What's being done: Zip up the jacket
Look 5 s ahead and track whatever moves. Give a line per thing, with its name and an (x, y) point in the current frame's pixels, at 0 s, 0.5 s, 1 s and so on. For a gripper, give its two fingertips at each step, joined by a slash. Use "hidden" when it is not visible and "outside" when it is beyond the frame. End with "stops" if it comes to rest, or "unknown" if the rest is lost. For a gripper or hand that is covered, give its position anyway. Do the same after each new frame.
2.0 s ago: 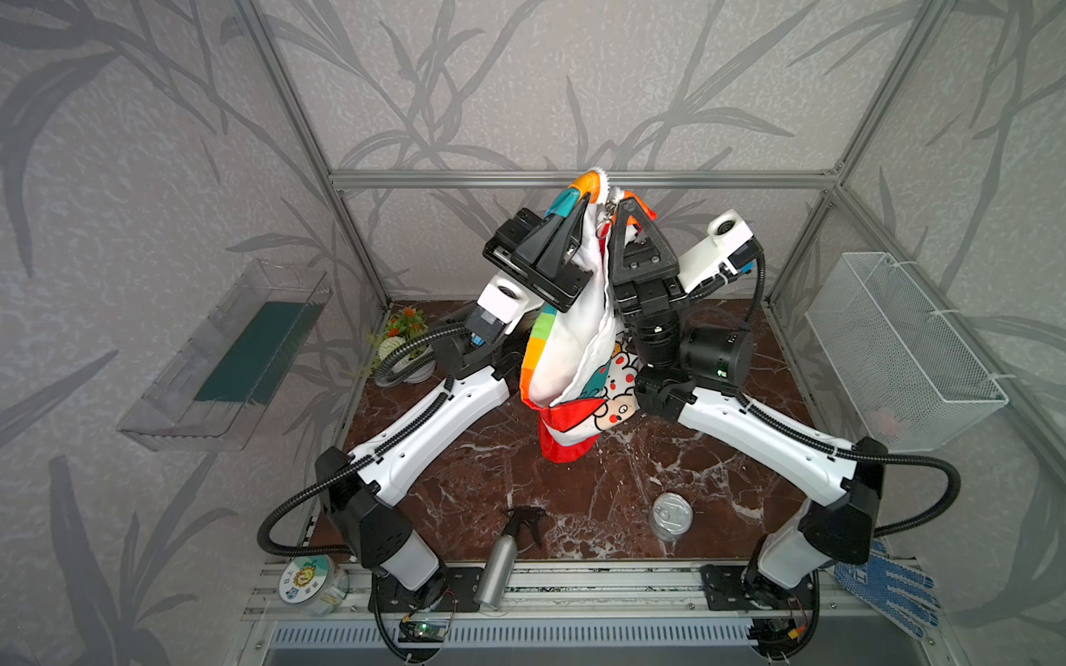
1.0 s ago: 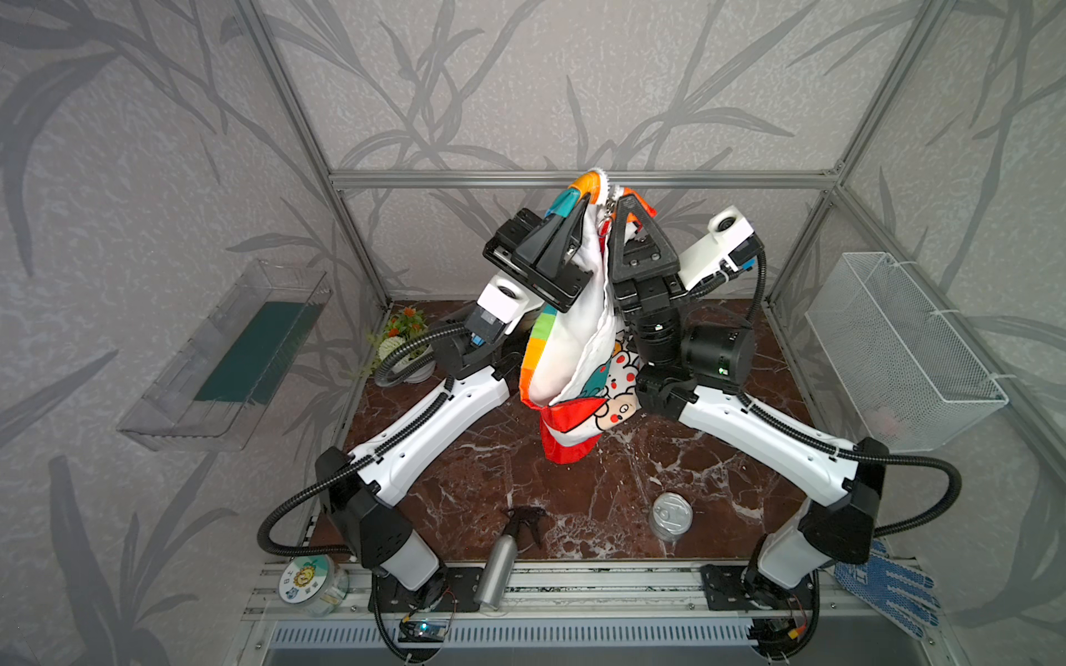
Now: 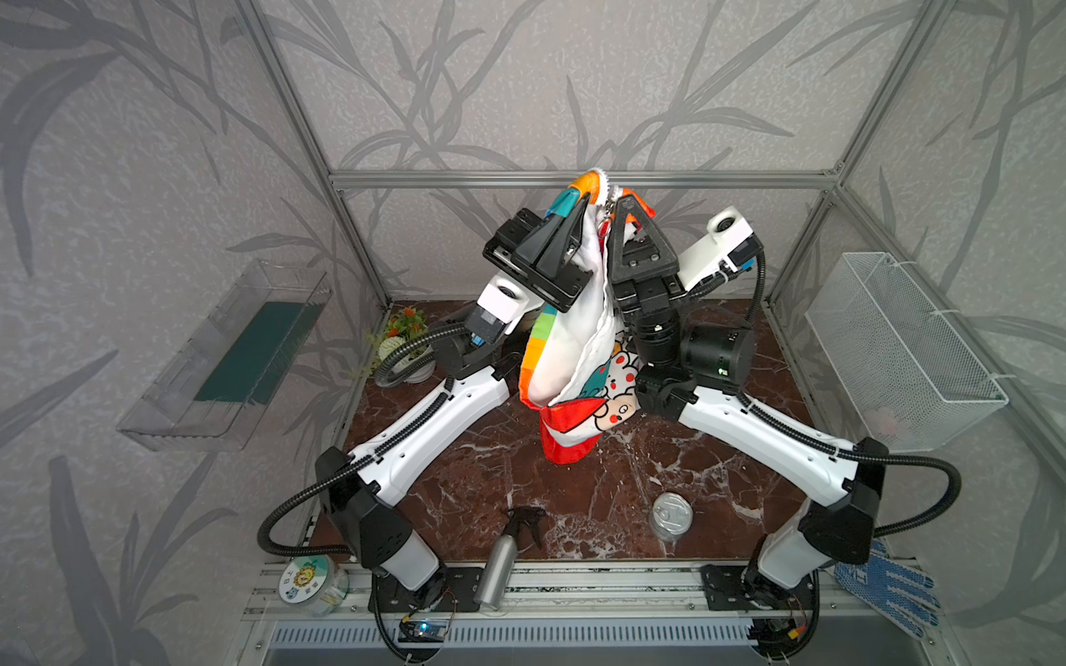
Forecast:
robot's left gripper: (582, 194)/(582, 194) (581, 193)/(582, 194) (583, 196)/(584, 197) (583, 199)/(584, 199) (585, 200)/(586, 200) (593, 204)/(594, 204) (599, 207)/(599, 207) stops
robot's right gripper: (623, 199)/(622, 198) (621, 201)/(621, 200) (620, 200)/(620, 200) (618, 201)/(618, 200) (617, 204)/(617, 203) (625, 211)/(625, 210) (627, 212)/(627, 212) (635, 222)/(635, 221) stops

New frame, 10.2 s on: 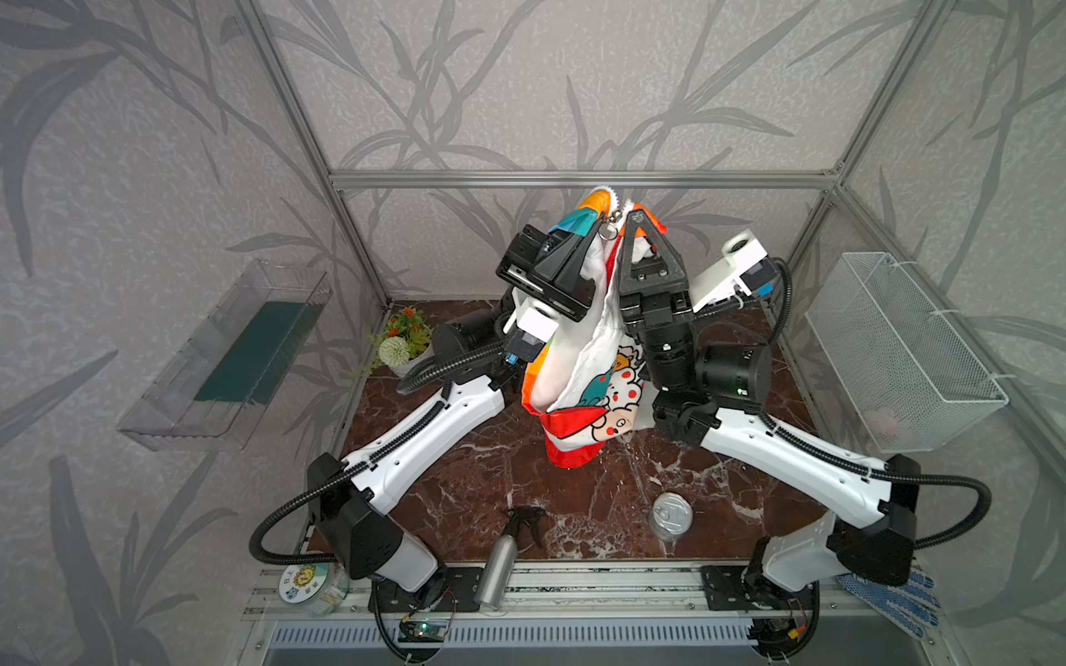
colorful cartoon jacket: (588, 345) (589, 347) (590, 348) (591, 355) (591, 371) (590, 390) (588, 397) (589, 398) (589, 400) (587, 404) (585, 408)
robot's left gripper: (598, 215)/(599, 215) (590, 217)/(591, 217) (589, 212)/(590, 213) (583, 218)/(584, 219) (590, 257)/(590, 258) (584, 333)/(584, 333) (567, 356)/(567, 356) (567, 364)/(568, 364) (565, 368)/(566, 368) stops
robot's right gripper: (634, 212)/(634, 212) (631, 206)/(632, 206) (631, 205)/(632, 205) (627, 207)/(627, 207) (623, 248)/(623, 248) (612, 329)/(612, 329) (625, 347)/(625, 357) (632, 367)/(630, 382) (608, 409)/(642, 393) (579, 427)/(597, 391) (572, 402)/(588, 369)

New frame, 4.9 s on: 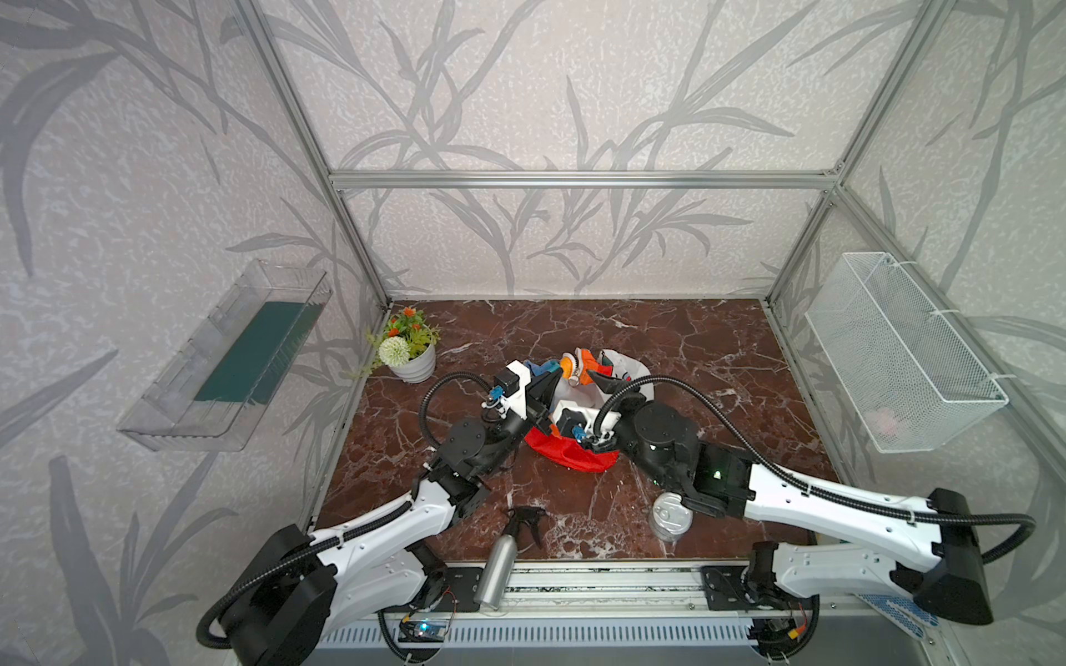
robot's left gripper: (559, 369)/(560, 369) (559, 369)/(559, 369) (559, 369)/(559, 369) (560, 370)/(560, 370) (561, 371)/(561, 371) (561, 371)/(561, 371) (560, 373)/(560, 374) (553, 384)/(553, 385) (541, 388)/(552, 395) (532, 391)/(553, 405) (508, 427)/(527, 425)
robot's right gripper: (572, 405)/(588, 371) (568, 396)/(582, 365) (570, 381)/(583, 358) (572, 382)/(583, 362) (575, 379)/(580, 370) (578, 378)/(578, 377) (583, 367)/(583, 367) (577, 376)/(577, 375) (575, 385)/(575, 384) (574, 387)/(574, 387) (566, 394)/(566, 394)

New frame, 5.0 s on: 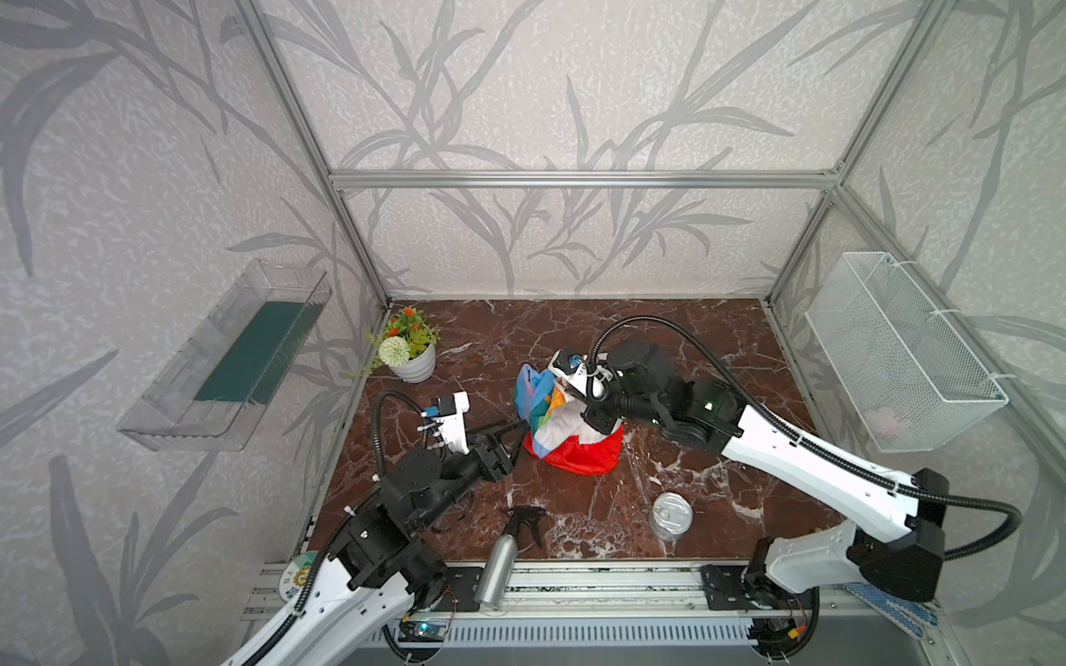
colorful cartoon jacket: (578, 418) (576, 420) (576, 420) (576, 420) (576, 420) (576, 420) (575, 420) (576, 414) (614, 369) (601, 405) (595, 416)
robot's left gripper: (508, 424)/(528, 423) (507, 459)/(521, 445) (529, 459)/(546, 446) (540, 449)/(550, 441) (543, 442)/(551, 435) (542, 440)/(543, 439) (539, 445)/(539, 445) (545, 405)/(545, 405) (574, 282)/(575, 282) (516, 417)/(517, 417) (496, 433)/(496, 433)
robot's right gripper: (567, 392)/(567, 392) (560, 424)/(560, 424) (556, 434)/(556, 434) (550, 430)/(550, 429) (546, 431)/(547, 430) (545, 432)/(545, 432) (539, 417)/(539, 417) (567, 366)/(568, 366) (638, 272)/(639, 272) (593, 404)/(593, 404) (606, 388)/(607, 388)

